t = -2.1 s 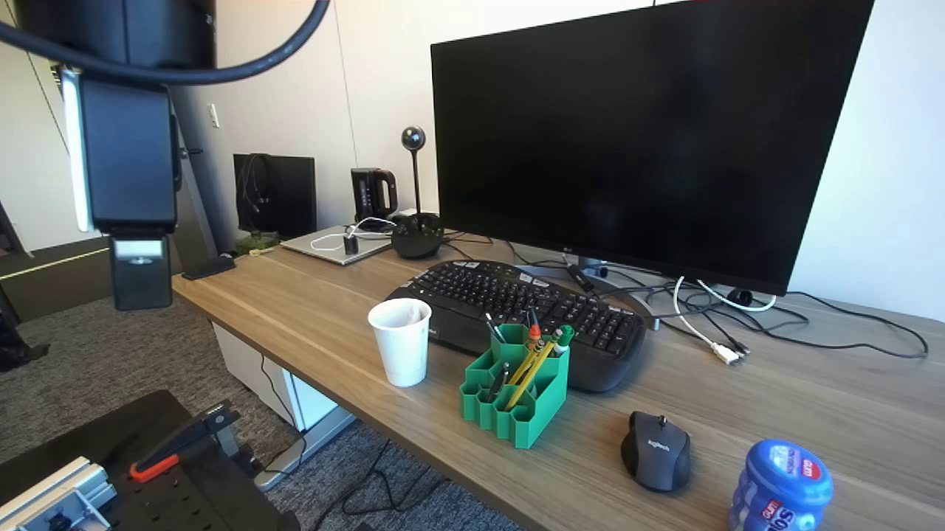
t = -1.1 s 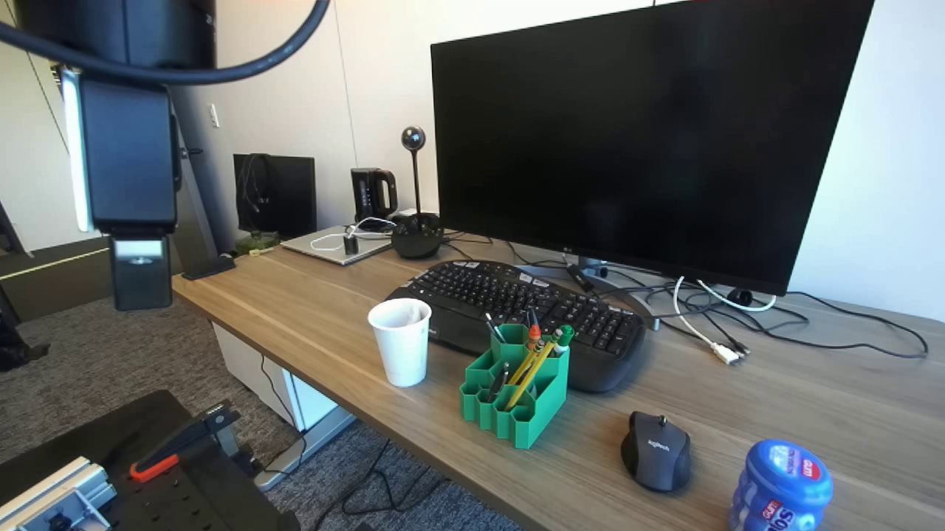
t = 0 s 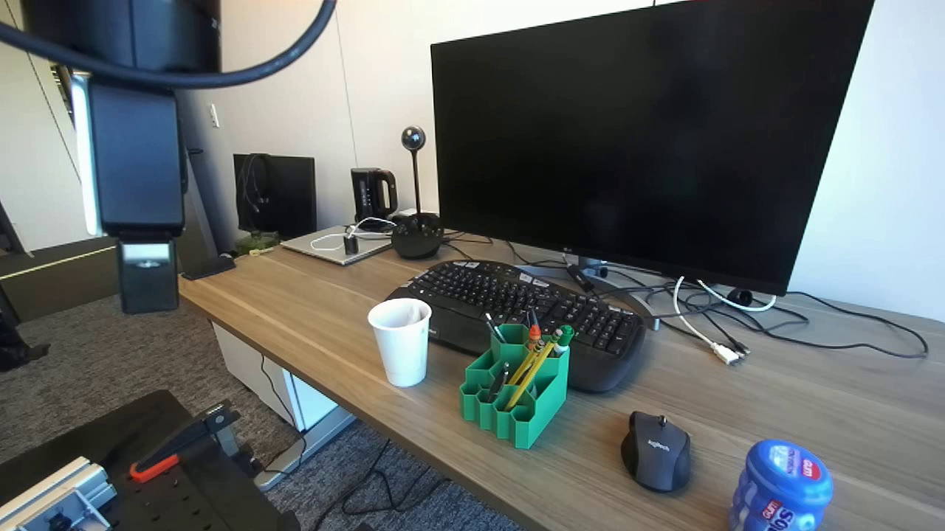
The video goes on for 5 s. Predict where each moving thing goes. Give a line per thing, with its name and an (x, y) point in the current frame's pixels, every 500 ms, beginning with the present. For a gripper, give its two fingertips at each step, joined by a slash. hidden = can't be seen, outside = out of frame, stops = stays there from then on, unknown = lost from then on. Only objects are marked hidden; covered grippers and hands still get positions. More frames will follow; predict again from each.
gripper: (153, 308)/(152, 262) (259, 340)/(240, 289) (377, 302)/(338, 263) (471, 269)/(418, 236) (521, 264)/(460, 223) (524, 270)/(461, 228) (523, 272)/(461, 229) (526, 284)/(464, 240) (525, 280)/(465, 241) (553, 283)/(493, 243) (590, 283)/(525, 242)

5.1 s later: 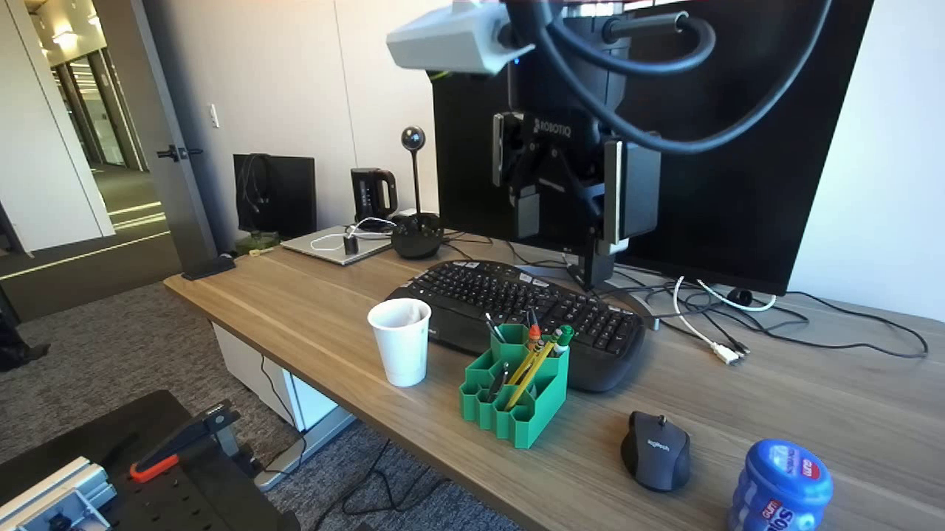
gripper: (596, 279)/(529, 239) (575, 245)/(511, 207) (572, 249)/(509, 211) (588, 279)/(531, 238) (603, 315)/(548, 273) (614, 265)/(547, 229) (583, 214)/(497, 182) (569, 239)/(494, 205) (569, 305)/(507, 266) (586, 303)/(523, 265) (607, 242)/(535, 210)

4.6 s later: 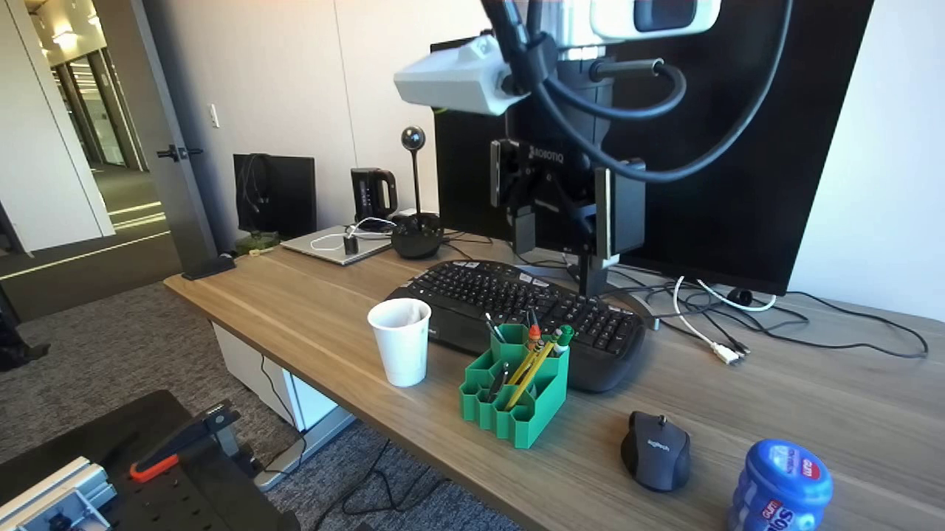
gripper: (591, 292)/(527, 255) (609, 234)/(535, 203) (609, 228)/(535, 198) (607, 236)/(533, 204) (593, 270)/(524, 233) (581, 297)/(514, 256) (576, 315)/(511, 271) (578, 339)/(514, 292) (586, 355)/(521, 308) (571, 358)/(510, 313) (571, 361)/(513, 318)

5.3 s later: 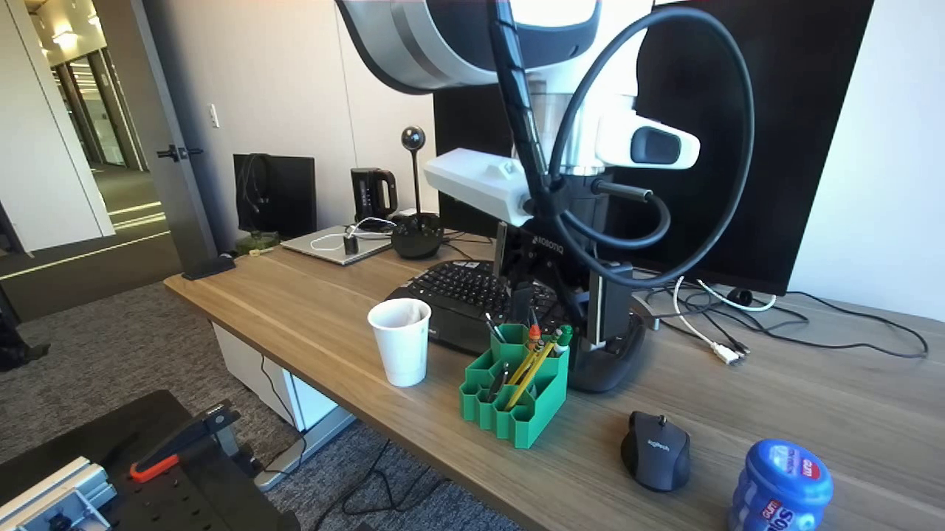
yellow pencil: (527, 379) (527, 379) (527, 379) (534, 386) (549, 403) (548, 407) (556, 399) (565, 382) (547, 340) (515, 288) (478, 256)
green pen organizer: (515, 388) (515, 388) (515, 388) (516, 395) (505, 435) (498, 435) stops
gripper: (578, 368)/(521, 324) (589, 371)/(533, 328) (589, 375)/(538, 334) (571, 372)/(551, 355) (571, 357)/(565, 353) (571, 356)/(565, 352) (578, 348)/(572, 343) (592, 324)/(586, 320) (580, 291)/(574, 288) (535, 224)/(530, 220) (508, 203)/(502, 199)

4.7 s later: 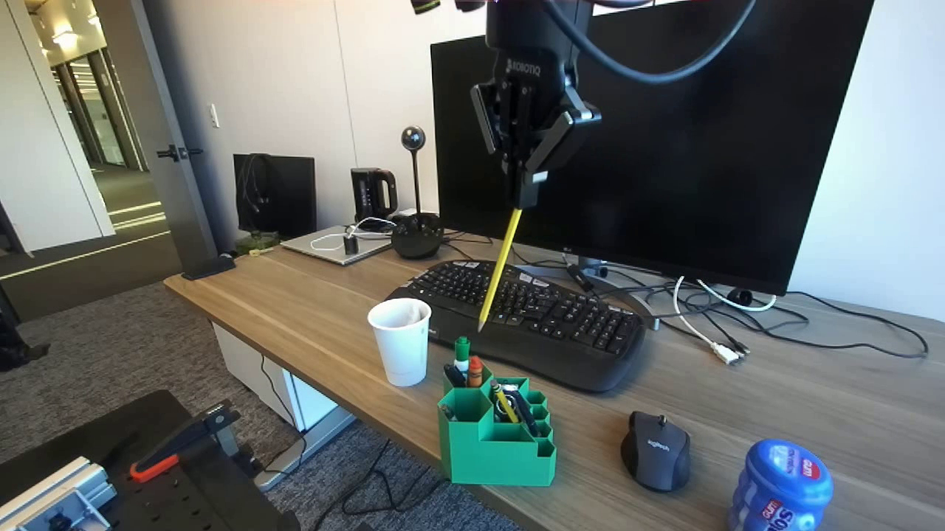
yellow pencil: (501, 264) (458, 248) (418, 235) (397, 220) (392, 191) (395, 183) (393, 195) (392, 207) (391, 206) (391, 201) (391, 192)
gripper: (525, 208)/(519, 204) (484, 193)/(478, 190) (434, 176)/(428, 173) (416, 169)/(410, 166) (395, 128)/(390, 125) (408, 124)/(402, 121) (399, 153)/(393, 151) (397, 159)/(391, 156) (392, 155)/(386, 152) (400, 148)/(394, 145) (395, 145)/(390, 142)

